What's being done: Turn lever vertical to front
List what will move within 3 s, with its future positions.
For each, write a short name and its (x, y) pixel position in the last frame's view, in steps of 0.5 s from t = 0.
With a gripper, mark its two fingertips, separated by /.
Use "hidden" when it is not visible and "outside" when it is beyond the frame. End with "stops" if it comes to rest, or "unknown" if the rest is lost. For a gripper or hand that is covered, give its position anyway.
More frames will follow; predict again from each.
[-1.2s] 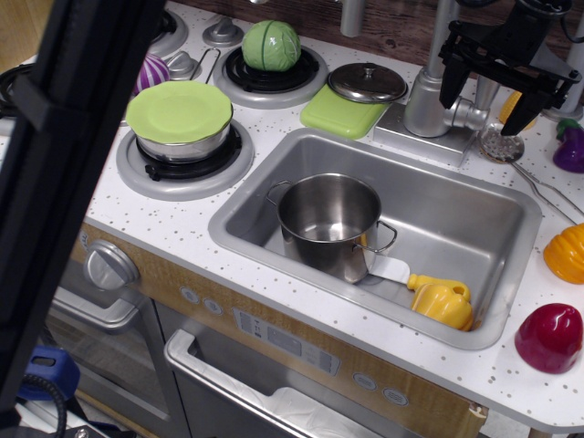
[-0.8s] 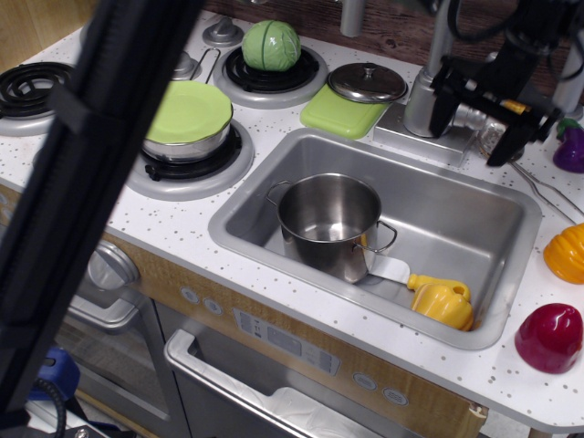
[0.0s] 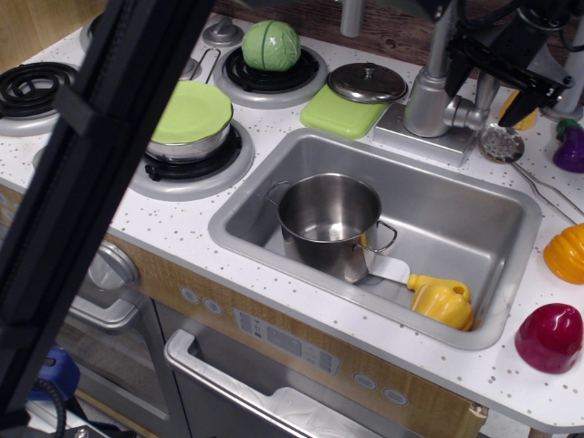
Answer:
silver faucet lever: (482, 95) (482, 95) (482, 95) (480, 99) (475, 110) (471, 121) (469, 128)
black gripper: (450, 95)/(503, 126) (455, 79)/(507, 108) (470, 62)/(512, 86) (474, 70)/(507, 85) (466, 97)/(496, 105) (458, 123)/(487, 131) (454, 141)/(481, 149)

